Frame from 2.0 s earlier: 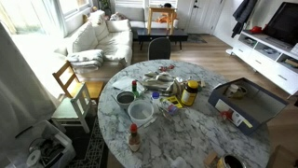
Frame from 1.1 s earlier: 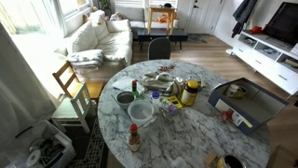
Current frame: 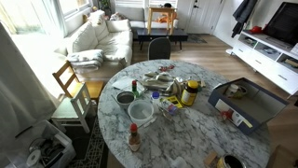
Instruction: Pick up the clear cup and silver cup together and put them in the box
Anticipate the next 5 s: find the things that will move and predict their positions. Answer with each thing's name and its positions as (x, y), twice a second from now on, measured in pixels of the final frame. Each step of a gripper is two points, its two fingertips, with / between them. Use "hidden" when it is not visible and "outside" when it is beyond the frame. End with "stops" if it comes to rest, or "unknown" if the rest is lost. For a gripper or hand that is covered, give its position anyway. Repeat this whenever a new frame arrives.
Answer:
gripper: outside/(296, 105) outside/(296, 105) outside/(296, 105) outside/(296, 105) (292, 90)/(287, 103) (245, 87)/(243, 93) (215, 83)/(214, 96) (206, 80)/(203, 95) (206, 80)/(203, 94) (189, 82)/(180, 92) (169, 86)/(154, 90)

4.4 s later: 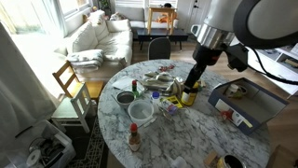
clear plastic cup: (141, 112) (141, 112) (141, 112) (141, 112) (141, 112) (141, 112) (140, 112) (140, 110) (139, 107) (138, 97) (141, 79)
silver cup: (126, 101) (126, 101) (126, 101) (126, 101) (126, 101) (126, 101) (126, 101) (125, 101) (124, 98) (121, 88) (122, 69)
gripper: (195, 81)/(187, 92) (173, 86)/(158, 91) (163, 88)/(145, 88) (161, 89)/(143, 88) (152, 96)/(134, 90) (144, 103)/(129, 96) (139, 106)/(127, 99) (136, 105)/(132, 102) (132, 101)/(131, 100) (130, 89)/(129, 88) (131, 68)/(130, 67)

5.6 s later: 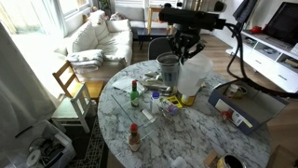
clear plastic cup: (194, 75) (217, 79) (223, 80) (242, 80) (250, 87) (250, 88) (251, 90) (251, 93) (247, 97) (244, 102) (244, 103)
silver cup: (169, 69) (189, 73) (197, 74) (219, 75) (228, 79) (230, 79) (231, 81) (231, 85) (228, 89) (225, 93) (224, 94)
gripper: (181, 66)/(179, 65) (203, 70)/(202, 69) (206, 70)/(205, 69) (231, 71)/(229, 71) (240, 78)/(239, 77) (241, 78)/(240, 77) (245, 80)/(243, 79) (243, 84)/(242, 84) (238, 90)/(237, 89) (235, 94)/(233, 94) (238, 95)/(229, 90)

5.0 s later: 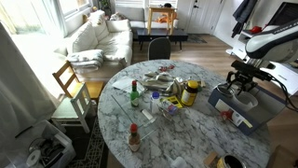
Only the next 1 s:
gripper: (238, 95)/(229, 90) (253, 85)/(235, 78) (276, 76)/(252, 72)

